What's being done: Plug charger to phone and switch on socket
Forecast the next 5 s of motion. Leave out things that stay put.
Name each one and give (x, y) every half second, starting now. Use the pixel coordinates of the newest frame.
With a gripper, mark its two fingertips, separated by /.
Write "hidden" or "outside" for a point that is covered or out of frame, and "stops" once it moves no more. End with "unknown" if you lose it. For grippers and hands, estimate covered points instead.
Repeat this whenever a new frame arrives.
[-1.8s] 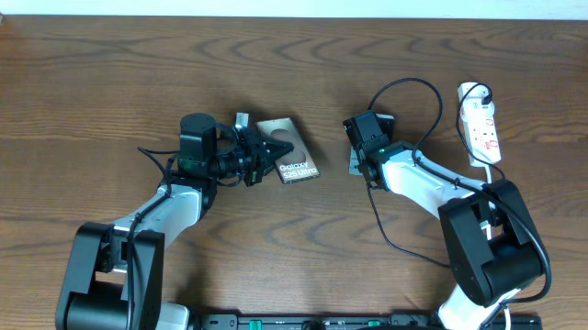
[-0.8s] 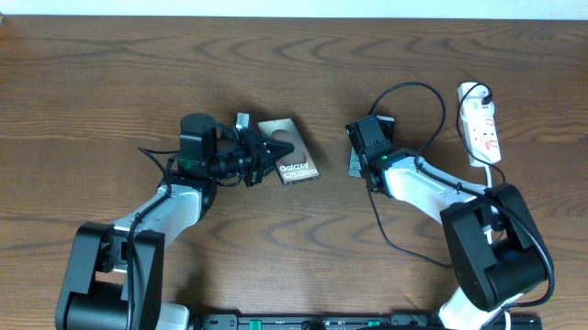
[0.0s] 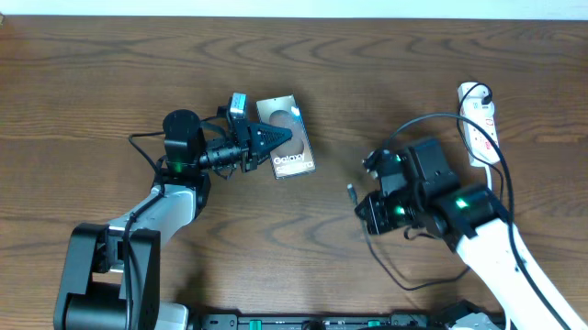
Galaxy phone: (286, 137) (293, 136) (300, 135) (300, 126) stops
black charger cable plug: (353, 193) (336, 195) (320, 196) (317, 189) (317, 186) (317, 184) stops
robot's left gripper: (290, 134)/(290, 133) (296, 136)/(296, 135) (303, 132)/(304, 131) (304, 124)/(304, 123) stops
robot's right gripper: (357, 212)/(357, 212) (336, 225)/(336, 225) (325, 215)/(325, 215) (321, 208)/(321, 208) (320, 207)/(320, 207) (322, 202)/(322, 202) stops

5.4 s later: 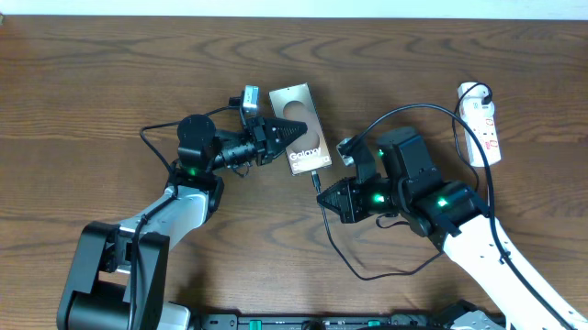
robot's right gripper: (319, 199)/(319, 199) (320, 202)/(320, 202) (320, 203)/(320, 203) (320, 201)/(320, 201) (319, 200)/(319, 200) (319, 200)/(319, 200) (317, 203)/(317, 203) (318, 202)/(318, 202) (317, 200)/(317, 200) (312, 190)/(317, 188) (307, 204)/(314, 201)

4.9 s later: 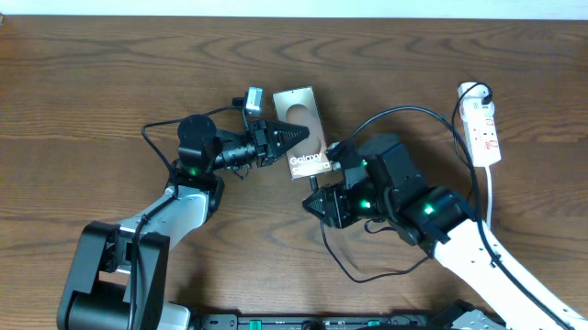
Galaxy phone: (302, 133) (295, 121) (293, 115) (306, 143) (305, 157) (309, 159) (307, 159) (304, 159) stops
black charger cable plug: (313, 182) (310, 170) (309, 163) (312, 192) (305, 204) stops
robot's left gripper: (307, 131)/(307, 131) (300, 120)/(300, 119) (299, 114)/(299, 114) (311, 142)/(311, 142) (310, 158)/(311, 158) (314, 160)/(315, 160) (310, 159)/(313, 159) (307, 160)/(311, 160) (306, 165)/(315, 163) (299, 167)/(312, 164) (293, 166)/(311, 162)
robot's right gripper: (305, 204)/(317, 200) (306, 181)/(306, 181) (300, 176)/(306, 174) (304, 203)/(336, 196) (332, 203)/(371, 191) (331, 202)/(371, 193) (328, 200)/(368, 191) (321, 189)/(361, 181) (320, 189)/(360, 181) (323, 195)/(364, 188) (323, 194)/(363, 187)

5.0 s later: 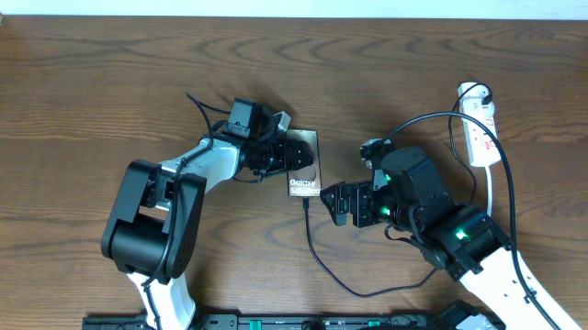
robot's left gripper: (293, 166)/(311, 162) (292, 165)/(311, 161) (290, 163)/(313, 159) (289, 162)/(316, 157) (288, 161)/(315, 156) (285, 159)/(313, 154) (261, 161)/(290, 152) (212, 167)/(252, 163) (173, 192)/(221, 193) (171, 214)/(219, 213) (171, 215)/(219, 214)
robot's right gripper: (323, 194)/(363, 187) (323, 194)/(363, 187) (323, 194)/(364, 187) (325, 192)/(366, 185) (328, 188)/(371, 182) (330, 186)/(373, 181) (341, 182)/(372, 179) (398, 172)/(398, 172) (507, 162)/(507, 162) (519, 126)/(519, 126) (503, 116)/(503, 116)

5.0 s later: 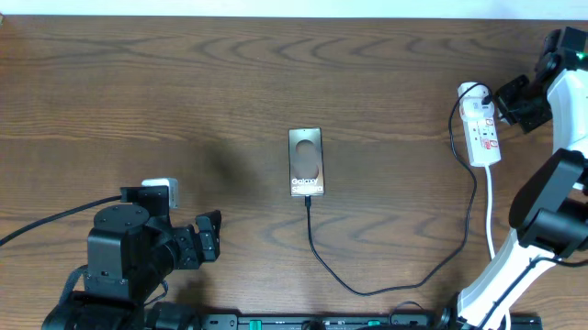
robot's right gripper: (503, 116)/(503, 116) (495, 112)/(495, 112) (499, 115)/(499, 115) (494, 122)/(494, 122) (492, 118)/(492, 118) (490, 119)/(490, 119) (487, 120)/(487, 120) (486, 121)/(486, 121) (505, 112)/(505, 112) outside (576, 122)/outside

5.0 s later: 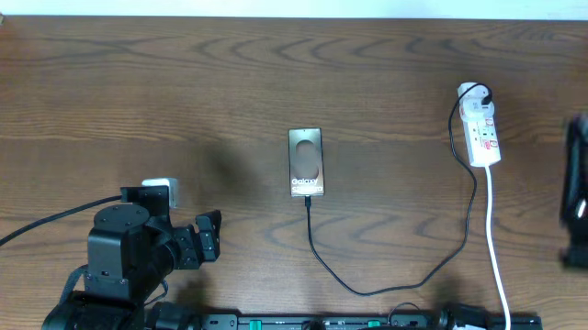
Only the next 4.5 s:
robot's right gripper: (576, 122)/outside outside/(565, 326) outside outside (452, 254)/(538, 226) (417, 192)/(474, 175) (423, 187)/(474, 184) (427, 187)/(477, 187) stops

